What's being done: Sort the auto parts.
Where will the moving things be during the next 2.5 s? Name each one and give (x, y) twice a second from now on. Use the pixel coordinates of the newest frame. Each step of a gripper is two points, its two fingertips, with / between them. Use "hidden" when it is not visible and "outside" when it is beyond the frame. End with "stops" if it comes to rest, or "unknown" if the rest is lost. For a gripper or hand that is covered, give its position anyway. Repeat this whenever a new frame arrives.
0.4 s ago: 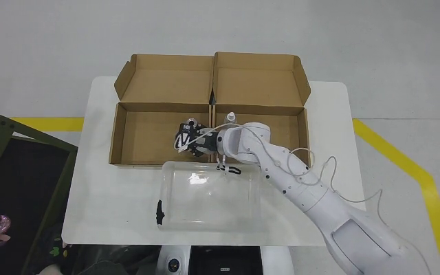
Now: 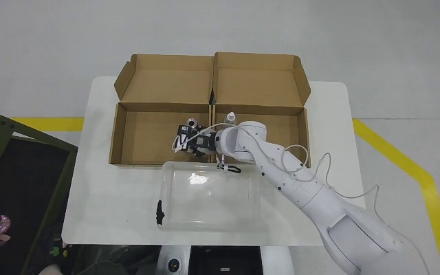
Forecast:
robot's right gripper: (183, 149)/(186, 132) (184, 155)/(189, 123) (175, 154)/(183, 116) (200, 167)/(215, 121) (251, 164)/(280, 125) (282, 162)/(320, 128)

